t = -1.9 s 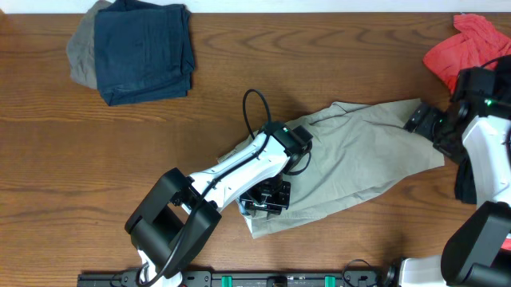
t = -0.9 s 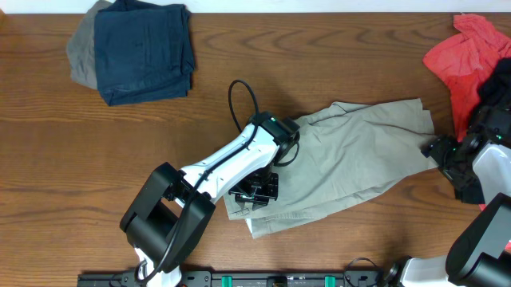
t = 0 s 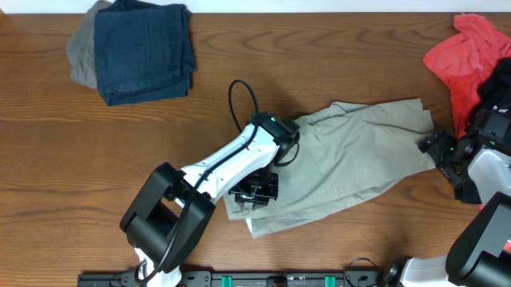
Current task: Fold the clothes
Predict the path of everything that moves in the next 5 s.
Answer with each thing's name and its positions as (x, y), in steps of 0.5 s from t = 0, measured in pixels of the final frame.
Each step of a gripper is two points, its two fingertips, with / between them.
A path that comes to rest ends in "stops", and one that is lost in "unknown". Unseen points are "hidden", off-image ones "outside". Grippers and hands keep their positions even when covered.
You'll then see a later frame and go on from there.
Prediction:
khaki shorts: (329, 164) (329, 164) (329, 164) (331, 164) (339, 162) (349, 160) (368, 148) (373, 146) (370, 150) (367, 152) (365, 153)
left gripper: (242, 207)/(255, 209) (242, 207)/(255, 209) (242, 207)/(255, 209) (243, 206)/(257, 208) (241, 204)/(265, 208) (240, 203)/(275, 209) (238, 197)/(276, 199) (258, 207)/(297, 217) (264, 211)/(301, 221) (266, 212)/(298, 219) (267, 212)/(292, 214)
right gripper: (423, 141)/(420, 151) (426, 148)/(424, 159) (424, 151)/(424, 158) (431, 149)/(431, 155) (443, 131)/(443, 137) (456, 109)/(456, 115) (487, 72)/(486, 78) (493, 68)/(491, 74) (482, 78)/(479, 87) (472, 86)/(468, 97) (468, 88)/(464, 99)

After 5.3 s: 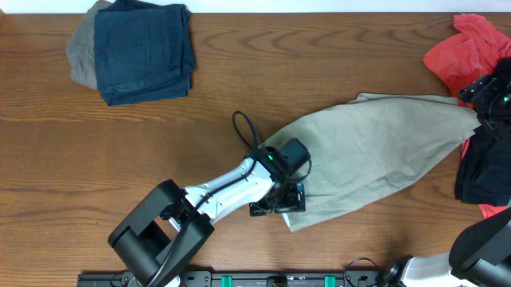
khaki shorts: (364, 153) (360, 153) (357, 155) (282, 171) (262, 167) (259, 167) (260, 163) (263, 156) (265, 152) stops
left gripper: (267, 212)/(287, 211) (273, 207)/(284, 206) (274, 205)/(281, 204) (192, 188)/(196, 183) (171, 188)/(175, 184) stops
right gripper: (465, 89)/(461, 100) (463, 90)/(460, 100) (462, 90)/(459, 100) (430, 85)/(425, 98) (376, 109)/(370, 124) (353, 140)/(348, 153) (355, 129)/(353, 138) (361, 95)/(361, 100) (355, 84)/(355, 89) (353, 75)/(353, 80) (353, 76)/(354, 83)

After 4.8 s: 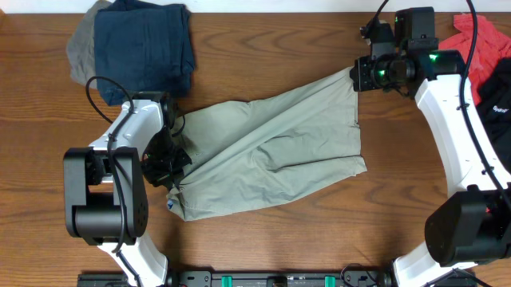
khaki shorts: (267, 149) (265, 152) (260, 159) stops
right gripper: (352, 71)/(352, 77) (355, 84)/(356, 92) (354, 120)/(351, 138) (346, 130)/(343, 146) (354, 139)/(353, 148) (356, 141)/(356, 148) (366, 116)/(366, 123) (368, 78)/(372, 89) (375, 27)/(389, 51) (346, 112)/(357, 122) (350, 123)/(357, 134)

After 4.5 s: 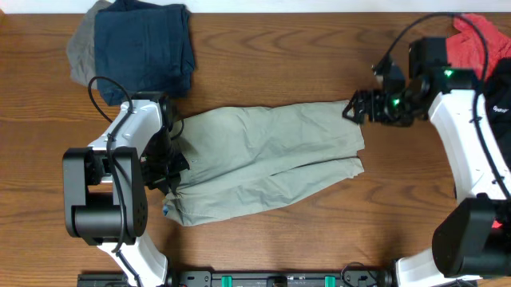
khaki shorts: (260, 160) (261, 159) (261, 159) (261, 159) (261, 159) (263, 157) (256, 169) (249, 177) (261, 180) (287, 180) (298, 179)
left gripper: (170, 191)/(175, 187) (170, 191)/(175, 187) (171, 190)/(176, 186) (171, 190)/(176, 186) (171, 190)/(176, 186) (168, 184)/(173, 180) (160, 192)/(171, 186) (146, 202)/(180, 188) (148, 205)/(184, 190) (161, 203)/(201, 189) (181, 216)/(220, 201)
right gripper: (346, 112)/(357, 122) (350, 123)/(357, 134) (354, 134)/(357, 146) (350, 141)/(354, 151) (356, 143)/(357, 148) (369, 112)/(369, 118) (368, 136)/(368, 141) (360, 161)/(360, 166) (379, 160)/(379, 166) (413, 152)/(413, 157) (428, 150)/(428, 154)

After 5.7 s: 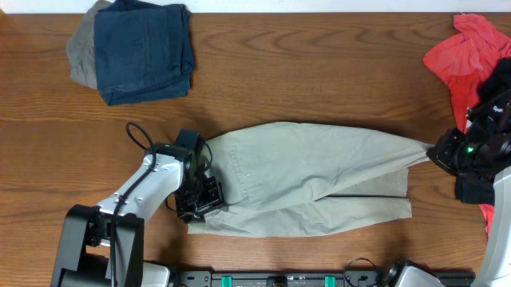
khaki shorts: (298, 179) (299, 181) (299, 184) (298, 197) (296, 204) (296, 205) (297, 206) (298, 206) (297, 206) (296, 206) (294, 203)
left gripper: (202, 220)/(221, 211) (211, 215)/(217, 212) (203, 212)/(209, 209) (189, 234)/(195, 230) (182, 251)/(188, 247) (184, 258)/(194, 253) (180, 262)/(201, 252) (175, 262)/(206, 249) (182, 250)/(209, 240) (188, 237)/(212, 231) (191, 221)/(211, 217)
right gripper: (428, 150)/(428, 155) (428, 150)/(428, 155) (426, 151)/(426, 156) (424, 161)/(424, 166) (421, 167)/(421, 172) (416, 168)/(416, 173) (414, 170)/(419, 179) (407, 171)/(419, 187) (387, 169)/(394, 184) (368, 167)/(369, 181) (353, 163)/(350, 176)

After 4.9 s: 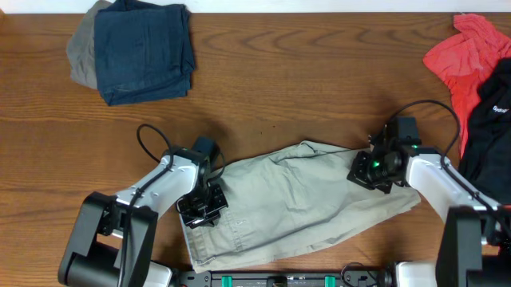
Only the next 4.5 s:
khaki shorts: (295, 206) (288, 192) (280, 177) (275, 169) stops
left gripper: (193, 227)/(214, 224) (182, 195)/(199, 189) (172, 162)/(183, 154) (176, 156)/(188, 149) (204, 190)/(224, 190) (197, 216)/(220, 216) (174, 226)/(197, 225) (186, 202)/(203, 199) (199, 179)/(210, 174) (188, 171)/(196, 166)
right gripper: (352, 165)/(349, 179) (359, 156)/(356, 168) (365, 146)/(362, 156) (355, 147)/(352, 158) (319, 164)/(317, 180) (320, 177)/(321, 193) (339, 180)/(345, 196) (333, 162)/(335, 175) (327, 143)/(326, 155) (343, 140)/(342, 147)

